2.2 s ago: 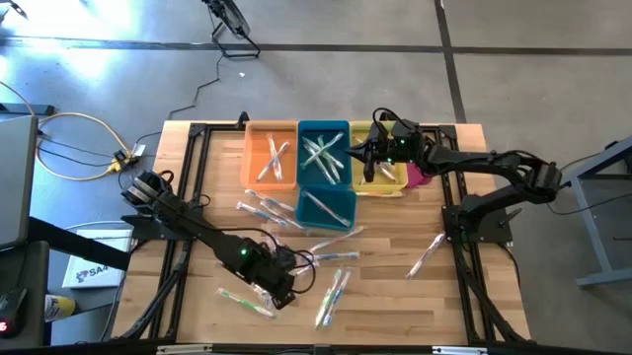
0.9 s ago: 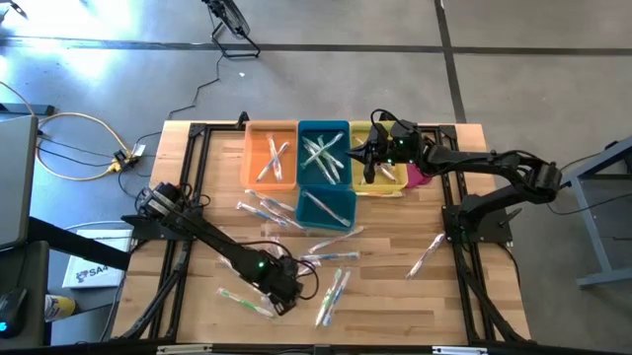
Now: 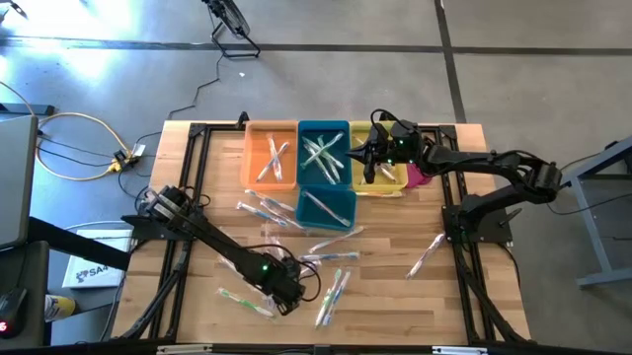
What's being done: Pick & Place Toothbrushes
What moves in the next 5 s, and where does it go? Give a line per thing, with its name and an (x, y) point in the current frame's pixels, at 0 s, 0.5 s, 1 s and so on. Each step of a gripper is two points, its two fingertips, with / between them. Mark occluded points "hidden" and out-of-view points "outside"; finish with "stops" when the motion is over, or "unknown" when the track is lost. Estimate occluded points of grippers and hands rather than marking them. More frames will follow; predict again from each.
wrapped purple toothbrush: (297, 274) (297, 274) (296, 263) (298, 230) (295, 169) (286, 165) (278, 162) (269, 160) (263, 153) (259, 145) (257, 147)
robot's left gripper: (280, 284)/(284, 292) (279, 286)/(281, 290) (276, 276)/(278, 278) (276, 243)/(277, 246) (278, 183)/(279, 186) (283, 183)/(283, 186) (280, 178)/(280, 181) (267, 164)/(268, 167) (264, 157)/(265, 160) (261, 154)/(262, 157) (262, 160)/(262, 162)
robot's right gripper: (346, 153)/(346, 153) (346, 154)/(346, 154) (345, 158)/(345, 158) (345, 158)/(345, 158) (346, 157)/(346, 156) (346, 157)/(346, 157) (345, 158)/(345, 157) (341, 143)/(341, 142) stops

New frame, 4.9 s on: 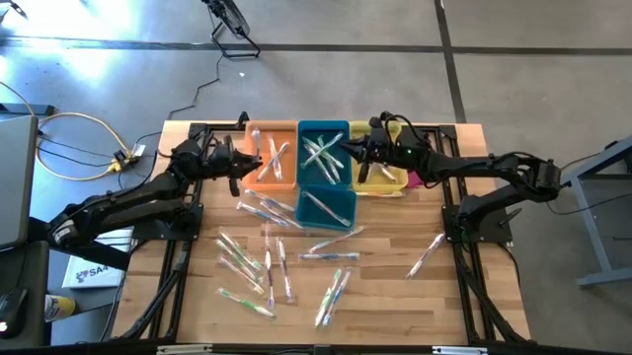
wrapped purple toothbrush: (257, 147) (256, 146) (256, 147) (259, 150) (263, 157) (264, 158) (264, 158) stops
robot's left gripper: (262, 159)/(262, 162) (262, 158)/(262, 161) (262, 159)/(262, 162) (265, 164)/(265, 167) (269, 168)/(269, 170) stops
robot's right gripper: (339, 143)/(339, 143) (330, 143)/(330, 143) (311, 146)/(311, 146) (308, 156)/(308, 156) (303, 156)/(303, 156) (290, 153)/(290, 153) (290, 152)/(290, 152) (283, 161)/(283, 157) (280, 166)/(282, 156) (270, 168)/(272, 158) (270, 174)/(270, 161)

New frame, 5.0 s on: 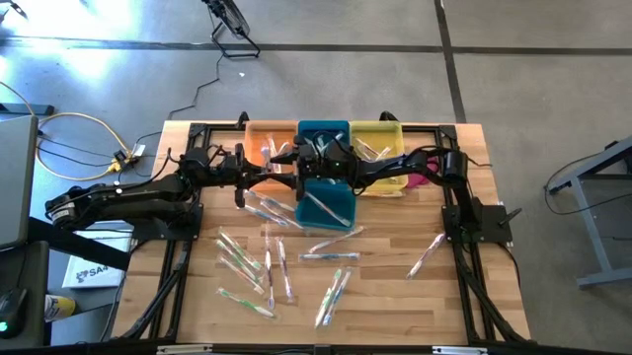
wrapped purple toothbrush: (266, 163) (266, 167) (272, 166) (273, 165) (273, 165) (274, 164) (274, 161) (275, 158) (282, 147) (316, 140) (339, 142)
robot's left gripper: (271, 172)/(271, 175) (272, 175)/(272, 178) (278, 174)/(278, 177) (280, 174)/(280, 177) (280, 173)/(280, 179) (280, 170)/(280, 179) (279, 168)/(280, 180) (279, 169)/(280, 182) (266, 163)/(269, 175) (253, 160)/(256, 171) (251, 161)/(254, 172)
robot's right gripper: (270, 175)/(270, 162) (269, 174)/(270, 161) (269, 175)/(270, 162) (270, 170)/(270, 167) (270, 170)/(270, 169) (270, 171)/(270, 169) (271, 168)/(271, 166) (272, 167)/(272, 165) (279, 155)/(279, 154) (309, 144)/(310, 143) (347, 134)/(348, 132)

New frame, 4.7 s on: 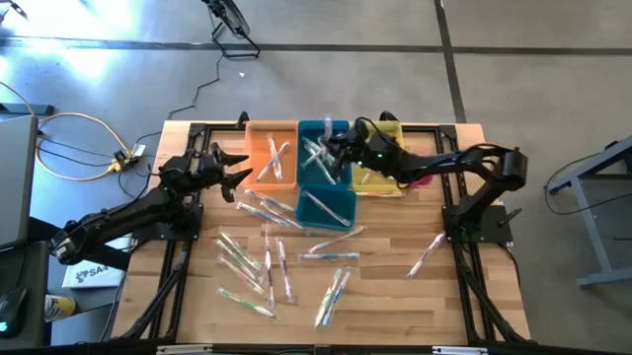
wrapped purple toothbrush: (327, 138) (344, 144) (362, 150) (376, 155) (377, 159) (378, 162) stops
robot's right gripper: (322, 139)/(323, 138) (354, 137)/(356, 135) (371, 149)/(372, 149) (375, 157)/(381, 155) (366, 151)/(375, 146) (352, 146)/(355, 143) (343, 144)/(343, 144) stops

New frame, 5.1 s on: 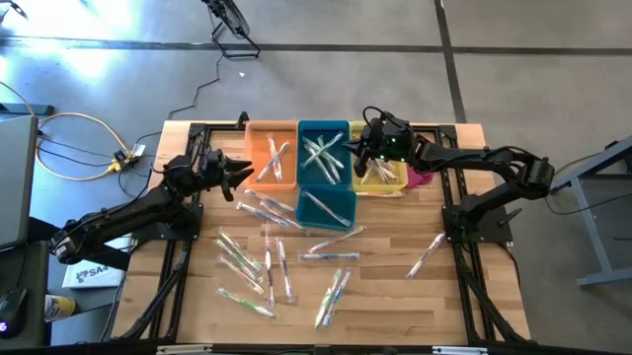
robot's left gripper: (252, 164)/(254, 170) (252, 164)/(254, 170) (254, 167)/(255, 174) (257, 177)/(258, 181) (258, 188)/(258, 189) (262, 198)/(262, 198) (258, 202)/(258, 202) (256, 201)/(258, 205) (256, 199)/(258, 207) (254, 205)/(256, 212) (255, 208)/(257, 216)

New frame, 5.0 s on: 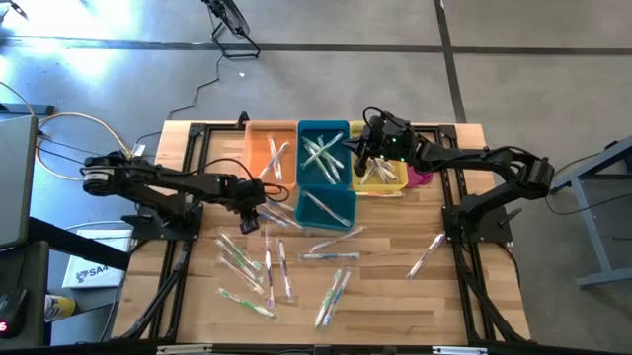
wrapped blue toothbrush: (262, 214) (264, 217) (265, 221) (264, 227) (263, 222) (262, 212) (262, 192) (262, 155) (264, 131) (268, 129) (270, 135)
robot's left gripper: (255, 208)/(257, 216) (256, 212)/(257, 218) (257, 225)/(257, 226) (255, 230)/(255, 231) (253, 224)/(253, 225) (253, 215)/(253, 216) (252, 195)/(252, 196) (259, 148)/(259, 149) (256, 145)/(257, 146) (260, 138)/(261, 138) (262, 147)/(263, 147)

